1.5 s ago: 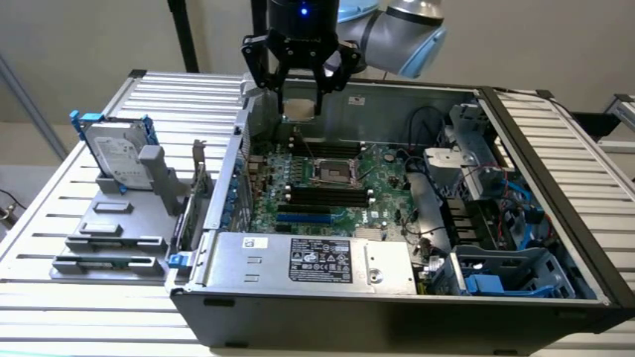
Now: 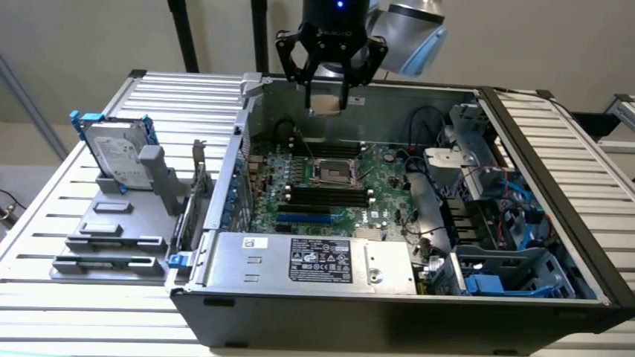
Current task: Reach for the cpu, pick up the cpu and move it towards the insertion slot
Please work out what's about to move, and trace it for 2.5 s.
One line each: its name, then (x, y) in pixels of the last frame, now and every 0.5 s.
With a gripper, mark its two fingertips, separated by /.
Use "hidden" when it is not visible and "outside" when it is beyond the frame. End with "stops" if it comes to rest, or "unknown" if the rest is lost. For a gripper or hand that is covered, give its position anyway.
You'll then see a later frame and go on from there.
square silver CPU: (324, 105) (331, 105) (337, 105) (343, 105) stops
gripper: (339, 107)/(308, 106) (351, 106)/(320, 105) (357, 106)/(327, 105) stops

